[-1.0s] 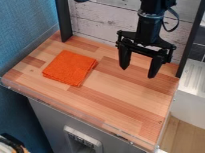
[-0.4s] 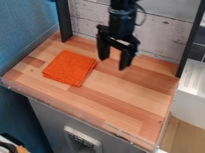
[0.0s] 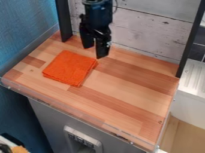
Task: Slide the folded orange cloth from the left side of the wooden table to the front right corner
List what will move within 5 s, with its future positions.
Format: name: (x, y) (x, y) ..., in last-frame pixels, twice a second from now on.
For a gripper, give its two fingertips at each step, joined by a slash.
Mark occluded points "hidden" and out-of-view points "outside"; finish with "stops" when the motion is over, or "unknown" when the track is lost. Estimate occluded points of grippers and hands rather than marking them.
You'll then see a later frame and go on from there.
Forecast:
folded orange cloth: (70, 68) (70, 68) (70, 68) (70, 68) (70, 68) (69, 69) (76, 76) (94, 91) (119, 99) (128, 104) (129, 105)
black robot gripper: (88, 48)/(101, 58) (78, 42)/(88, 52) (68, 37)/(74, 46) (68, 37)/(69, 46) (71, 47)/(72, 57) (72, 59)/(73, 65) (78, 73)/(79, 76) (94, 88)/(96, 89) (117, 96)/(120, 97) (122, 97)/(128, 99) (106, 80)/(123, 86)

